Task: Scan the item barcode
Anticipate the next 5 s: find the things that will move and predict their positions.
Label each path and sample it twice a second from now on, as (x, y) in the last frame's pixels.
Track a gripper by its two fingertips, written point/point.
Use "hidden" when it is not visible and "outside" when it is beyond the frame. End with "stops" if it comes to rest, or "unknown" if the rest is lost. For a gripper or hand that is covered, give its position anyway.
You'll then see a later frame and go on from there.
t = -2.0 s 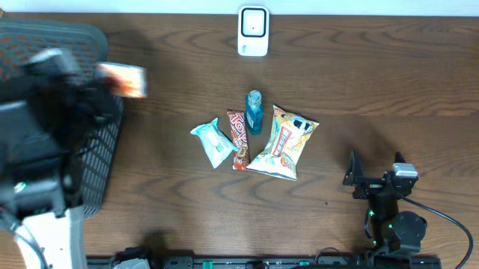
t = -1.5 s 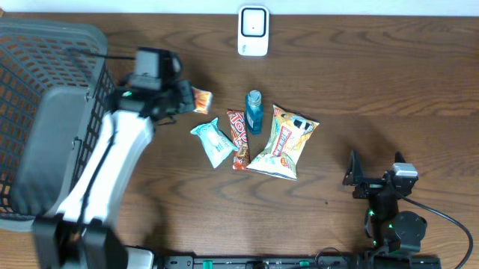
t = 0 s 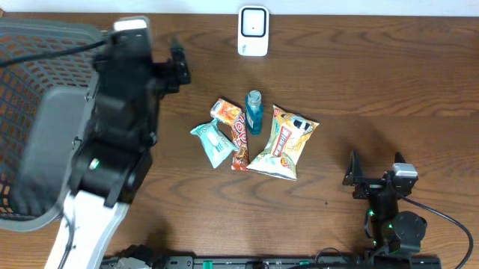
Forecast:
robot's left gripper: (119, 39)/(172, 34) (93, 40)/(156, 53) (102, 98)/(168, 125) (40, 190)/(123, 204) (39, 238)/(123, 251) (14, 259)/(111, 264) (49, 215)/(128, 224) (115, 157)/(167, 173) (118, 157)/(170, 173) (123, 154)/(172, 168) (138, 152)/(181, 164)
robot's right gripper: (354, 151)/(394, 153) (354, 151)/(394, 153) (354, 151)/(394, 153) (354, 151)/(394, 153) (355, 149)/(392, 154) (347, 150)/(367, 155) (313, 177)/(327, 167) (307, 187)/(322, 171) (324, 162)/(346, 162) (294, 141)/(330, 147) (256, 137)/(292, 136)

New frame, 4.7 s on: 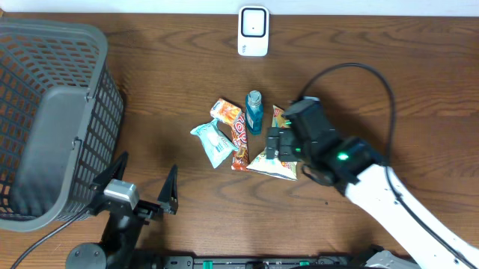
small orange packet: (226, 111) (226, 111) (226, 111) (225, 112) (220, 112) (215, 111) stops
yellow snack bag: (284, 143) (284, 143) (290, 146) (285, 150) (277, 159) (291, 172) (290, 168) (290, 168) (288, 140) (281, 70) (259, 47)
blue mouthwash bottle: (254, 113) (254, 113) (254, 113) (247, 112) (234, 113) (228, 121) stops
robot's left gripper: (129, 151)/(174, 164) (140, 153)/(181, 165) (143, 158)/(183, 169) stops
robot's right gripper: (266, 138)/(304, 138) (262, 140)/(290, 143) (283, 147)/(283, 147) (283, 147)/(284, 148) (272, 166)/(272, 166) (281, 171)/(281, 171) (279, 163)/(279, 163) (279, 163)/(279, 163) (282, 125)/(282, 125) (279, 78)/(279, 79) (254, 44)/(255, 44)

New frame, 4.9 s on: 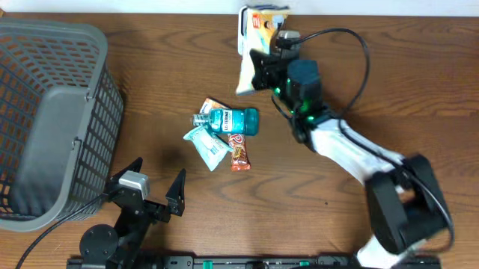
yellow snack bag: (260, 49) (257, 40) (254, 30) (251, 21) (397, 10) (465, 93) (470, 132) stops
robot's right gripper: (254, 50)/(254, 50) (242, 9)/(242, 9) (252, 0)/(253, 0) (252, 11)/(253, 11) (384, 12)/(384, 13) outside outside (413, 62)/(437, 87) (275, 64)/(307, 68) (206, 112)/(225, 84) (197, 126)/(210, 96)

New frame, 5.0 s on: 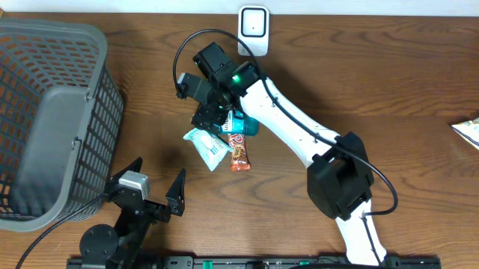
small orange packet: hidden hidden hidden hidden hidden hidden hidden (216, 110) (228, 99) (241, 88) (242, 87)
blue mouthwash bottle: (228, 122) (228, 122) (229, 125) (229, 129) (231, 133) (232, 134) (233, 134) (236, 132) (248, 122) (261, 111) (269, 115)
red candy bar: (238, 141) (238, 141) (237, 143) (237, 144) (237, 145) (237, 145) (237, 145) (240, 144) (253, 138) (266, 132) (269, 131)
light teal wipes pack: (208, 146) (208, 148) (207, 149) (206, 150) (205, 153) (205, 162) stops
robot's right gripper: (197, 126)/(210, 96) (194, 132)/(202, 110) (198, 121)/(202, 109) (203, 118)/(205, 114) (199, 125)/(209, 106) (211, 142)/(224, 116) (215, 135)/(226, 116) (215, 127)/(221, 117) (225, 126)/(232, 115) (255, 105)/(260, 97) (243, 107)/(270, 88)

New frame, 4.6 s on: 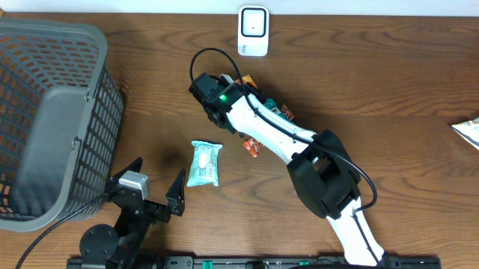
blue mouthwash bottle: (263, 109) (270, 117) (271, 120) (270, 121) (267, 119) (235, 96) (202, 80) (192, 81) (187, 83) stops
red candy bar: (269, 131) (269, 131) (269, 131) (268, 131) (267, 130) (255, 105) (253, 99) (253, 99) (253, 99) hidden (254, 100)
robot's right gripper: (249, 110)/(262, 92) (247, 104)/(275, 88) (248, 116)/(268, 103) (256, 115)/(270, 106) (251, 109)/(265, 100) (225, 87)/(239, 79) (214, 79)/(219, 74) (188, 85)/(205, 60) (181, 97)/(193, 68) (185, 94)/(197, 67) (193, 96)/(201, 80)

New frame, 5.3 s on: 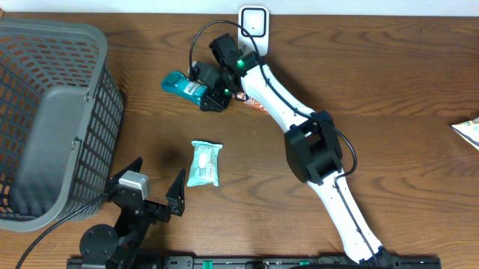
blue mouthwash bottle: (191, 90) (193, 95) (194, 100) (195, 103) (217, 112) (237, 124) hidden hidden (244, 121) (255, 123) (258, 125)
robot's right gripper: (205, 107)/(212, 95) (238, 144)/(248, 131) (197, 115)/(214, 89) (195, 116)/(213, 92) (207, 117)/(218, 106) (252, 134)/(261, 126) (228, 128)/(246, 109) (237, 129)/(247, 115) (250, 127)/(256, 120) (249, 124)/(256, 118) (253, 122)/(256, 120)

